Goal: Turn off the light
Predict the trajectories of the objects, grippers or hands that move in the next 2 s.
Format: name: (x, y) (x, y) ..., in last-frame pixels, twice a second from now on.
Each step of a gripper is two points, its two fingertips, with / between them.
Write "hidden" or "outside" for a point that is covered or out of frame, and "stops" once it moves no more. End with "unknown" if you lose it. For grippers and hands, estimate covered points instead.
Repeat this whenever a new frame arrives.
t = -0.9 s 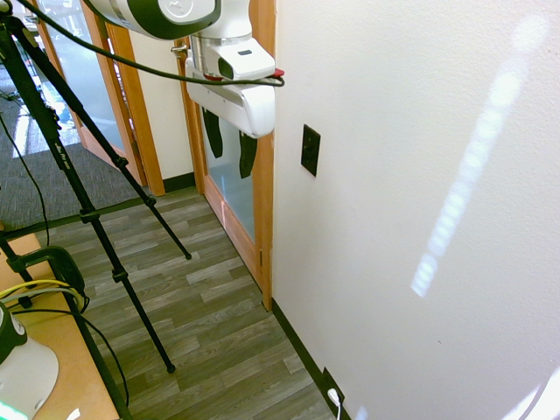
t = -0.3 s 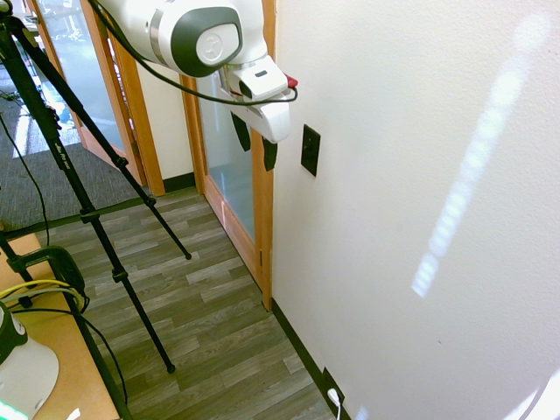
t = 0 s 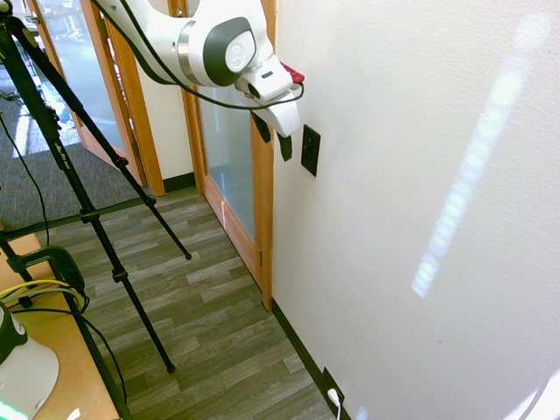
robot gripper: (267, 143)/(287, 160) (281, 137)/(299, 153) (290, 139)/(306, 153) (295, 145)/(310, 160) (300, 152)/(313, 166)

